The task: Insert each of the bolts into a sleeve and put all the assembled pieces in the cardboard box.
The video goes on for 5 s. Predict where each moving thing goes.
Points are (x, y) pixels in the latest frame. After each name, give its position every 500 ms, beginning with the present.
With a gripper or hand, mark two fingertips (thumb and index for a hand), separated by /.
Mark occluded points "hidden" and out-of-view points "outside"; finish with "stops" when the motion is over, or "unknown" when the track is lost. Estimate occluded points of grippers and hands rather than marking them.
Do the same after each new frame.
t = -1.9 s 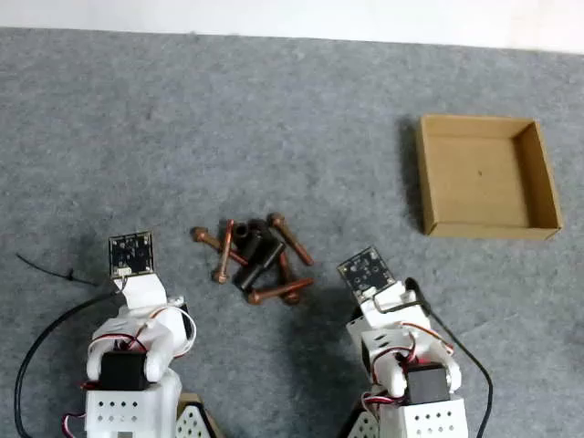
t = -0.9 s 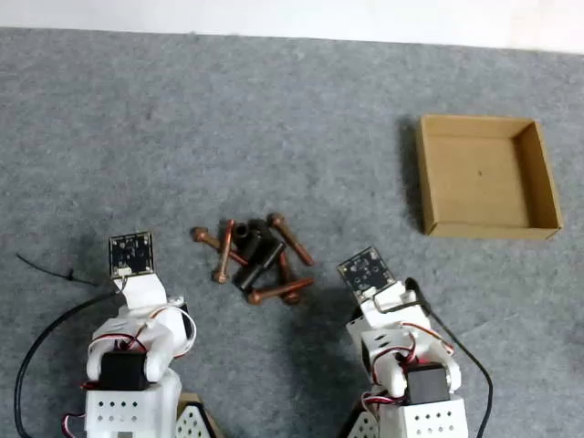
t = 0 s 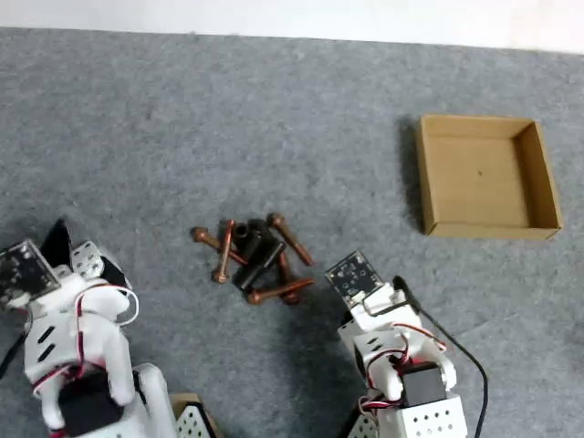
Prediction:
left gripper: (61, 218)/(70, 217) (93, 196)/(102, 196) (114, 198)/(123, 198) (127, 216)/(136, 215) (137, 230)/(146, 229) stops
right gripper: (350, 312)/(358, 307) (335, 322)/(341, 316) (310, 309)/(321, 299) (280, 279)/(297, 265) (255, 255)/(279, 239) (260, 250)/(288, 242) (259, 250)/(287, 246) (258, 251)/(285, 246) stops

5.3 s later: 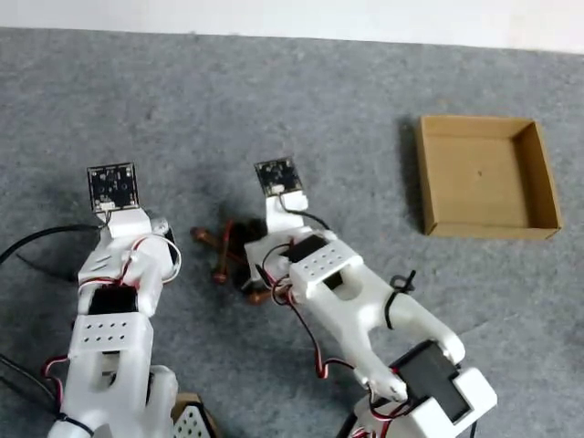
copper bolt: (219, 245) (219, 245) (219, 245) (221, 247) (219, 253) (216, 260) (216, 261) (217, 264) (216, 261) (216, 259) (212, 257)
copper bolt: (224, 252) (222, 252) (222, 252) (225, 254) (234, 249) (222, 249) (224, 252) (229, 256) (233, 256) (237, 256) (238, 258)
black sleeve: (240, 234) (235, 232) (235, 232) (240, 234) (256, 246) (259, 249) stops
black sleeve: (251, 246) (248, 244) (248, 244) (249, 245) (257, 264) stops
left gripper: (137, 230)/(146, 229) (137, 230)/(146, 229) (137, 230)/(146, 229) (193, 245)/(208, 243) (197, 254)/(228, 241) (189, 258)/(224, 243) (189, 262)/(225, 249) (201, 264)/(232, 258) (200, 262)/(225, 253) (200, 260)/(219, 247) (198, 254)/(212, 244)
right gripper: (258, 251)/(280, 248) (258, 251)/(276, 246) (276, 244)/(294, 237) (278, 237)/(296, 231) stops

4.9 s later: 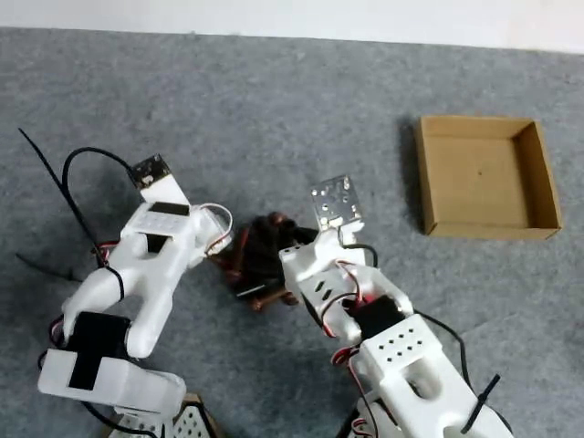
copper bolt: (214, 257) (207, 255) (190, 261) (181, 230) (172, 209) (174, 206) (175, 203) (181, 193) (239, 208) (250, 221) (252, 229)
black sleeve: (287, 235) (287, 235) (285, 231) (252, 259) (240, 268) (237, 255) (253, 230) (265, 241) (265, 249) (267, 253) (268, 257)
left gripper: (199, 256)/(214, 245) (193, 246)/(204, 239) (178, 251)/(189, 244) (165, 217)/(176, 209) (156, 201)/(167, 189) (158, 198)/(168, 185) (159, 195)/(169, 182) (164, 186)/(175, 173) (226, 197)/(238, 187) (238, 208)/(252, 198) (241, 216)/(254, 207)
right gripper: (278, 237)/(296, 231) (278, 237)/(296, 231) (276, 234)/(294, 226) (245, 262)/(260, 251) (232, 272)/(248, 258) (229, 260)/(246, 245) (245, 238)/(263, 221) (257, 249)/(274, 234) (258, 256)/(275, 241) (259, 261)/(275, 245) (259, 264)/(276, 248)

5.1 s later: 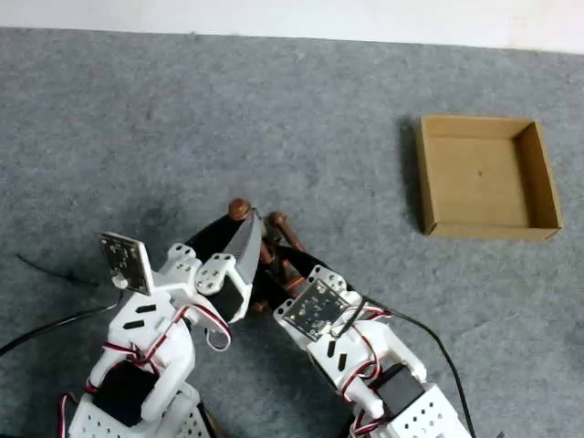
copper bolt: (253, 230) (255, 237) (263, 248) (270, 260) (234, 233) (199, 209) (189, 206) stops
black sleeve: (268, 257) (268, 266) (275, 301) (282, 336) (284, 343) stops
left gripper: (242, 217)/(255, 209) (246, 224)/(259, 217) (252, 236)/(265, 229) (258, 249)/(270, 240) (222, 225)/(235, 216) (187, 203)/(200, 193) (177, 201)/(189, 190) stops
right gripper: (259, 265)/(276, 248) (260, 272)/(275, 256) (264, 274)/(275, 258) (268, 276)/(276, 259) (268, 296)/(283, 278) (263, 317)/(288, 306) (262, 323)/(291, 322) (281, 312)/(308, 307) (305, 301)/(332, 295) (315, 326)/(342, 315) (316, 324)/(343, 314)

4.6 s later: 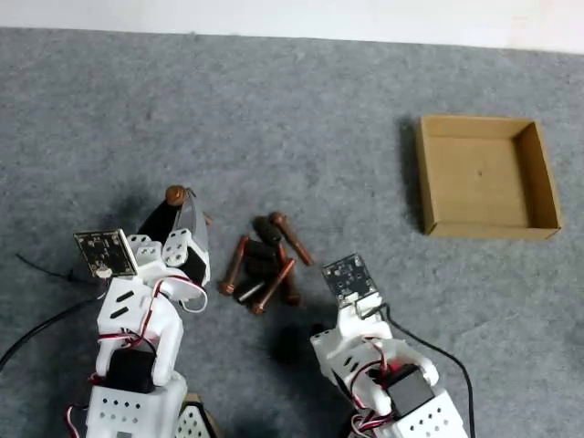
copper bolt: (189, 206) (189, 206) (189, 206) (189, 206) (189, 206) (189, 206) (178, 205) (173, 204) (159, 205) (121, 206) (119, 206)
black sleeve: (284, 343) (284, 343) (281, 339) (273, 326) (268, 318) (268, 318) (268, 318) (268, 318) (268, 318) hidden hidden
left gripper: (177, 201)/(189, 190) (177, 201)/(189, 190) (177, 201)/(189, 190) (177, 201)/(189, 190) (177, 201)/(189, 190) (177, 201)/(189, 190) (166, 200)/(178, 189) (160, 200)/(172, 188) (146, 201)/(158, 189) (106, 203)/(117, 191) (104, 203)/(115, 191)
right gripper: (315, 326)/(342, 315) (316, 324)/(343, 314) (316, 323)/(344, 313) (322, 319)/(351, 310) (328, 317)/(358, 309) (329, 318)/(359, 309) (334, 306)/(364, 300) (322, 298)/(348, 287) (292, 301)/(311, 279) (261, 325)/(272, 298) (266, 331)/(271, 302)
human hand: outside (273, 422)/(271, 391) (274, 377)/(280, 363) (285, 366)/(297, 349) outside outside outside outside outside outside outside

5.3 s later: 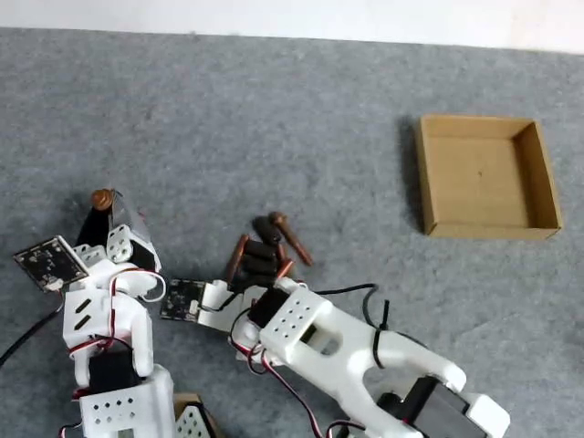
copper bolt: (287, 276) (287, 276) (288, 275) (295, 273) (295, 273) (298, 273) hidden hidden hidden (310, 272) hidden
black sleeve: (248, 288) (248, 288) (248, 288) hidden hidden hidden hidden (245, 287) (245, 287) hidden (236, 284)
right gripper: (268, 335)/(270, 304) (269, 332)/(272, 303) (271, 328)/(276, 300) (277, 325)/(286, 297) (277, 320)/(287, 294) (277, 314)/(289, 290) (280, 307)/(294, 286) (286, 300)/(300, 281) (281, 298)/(299, 279) (258, 293)/(281, 278) (253, 283)/(280, 273)

